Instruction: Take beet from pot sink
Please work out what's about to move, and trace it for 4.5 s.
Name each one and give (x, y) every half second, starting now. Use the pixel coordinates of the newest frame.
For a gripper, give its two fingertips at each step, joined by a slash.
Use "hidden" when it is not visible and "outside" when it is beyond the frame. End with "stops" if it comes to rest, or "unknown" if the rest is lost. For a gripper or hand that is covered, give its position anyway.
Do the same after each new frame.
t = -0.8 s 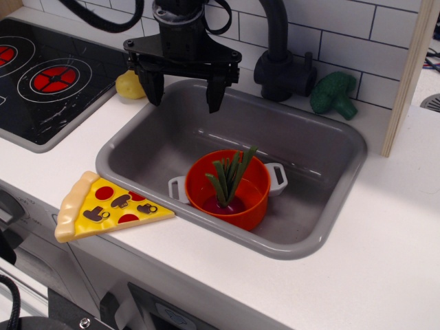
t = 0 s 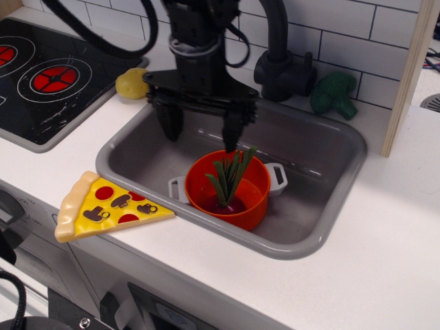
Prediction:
purple beet with green leaves: (228, 190) (227, 190) (226, 191) (224, 191) (218, 186) (219, 141) (261, 124) (284, 139) (308, 154) (295, 169)
black robot gripper: (173, 141)/(230, 152) (184, 151)/(232, 162) (196, 162)/(234, 173) (207, 168)/(233, 178) (212, 159)/(221, 162) (206, 104)/(220, 107) (248, 85)/(262, 87) (277, 103)/(290, 104) (305, 121)/(318, 122) (316, 139)/(340, 139)

